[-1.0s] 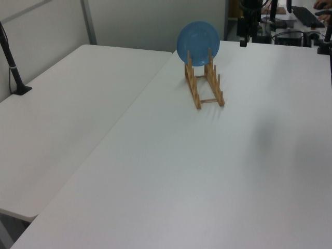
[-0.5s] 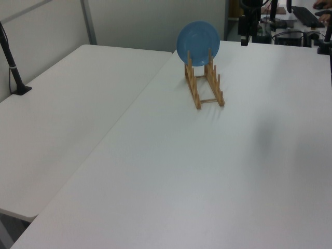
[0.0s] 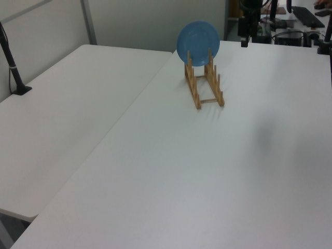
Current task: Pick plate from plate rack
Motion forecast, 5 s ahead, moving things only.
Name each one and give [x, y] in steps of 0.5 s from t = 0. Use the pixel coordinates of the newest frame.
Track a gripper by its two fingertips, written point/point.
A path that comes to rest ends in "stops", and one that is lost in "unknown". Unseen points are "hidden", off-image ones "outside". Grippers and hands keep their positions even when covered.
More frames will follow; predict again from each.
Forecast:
gripper: [253, 38]/[245, 47] [253, 38]/[244, 48] [250, 42]/[242, 52] [235, 38]/[226, 48] [221, 23]/[212, 36] [208, 18]/[202, 33] [211, 9]/[205, 23] [209, 18]/[204, 31] [206, 21]/[203, 29] [206, 23]/[205, 25] [206, 19]/[205, 21]

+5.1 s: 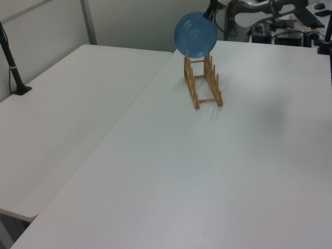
blue plate: [196, 35] [196, 16] [204, 15] [225, 34] [243, 57] [245, 79] [242, 102] [240, 110] stops
wooden plate rack: [202, 77] [202, 77] [202, 77] [200, 77] [197, 77] stops
gripper: [206, 15]/[205, 17] outside outside [239, 23]/[239, 23] [252, 39]/[252, 40] [254, 68]/[254, 69] [241, 91]/[241, 91] [237, 99]/[238, 101] [235, 86]/[234, 93] [241, 59]/[235, 69] unknown

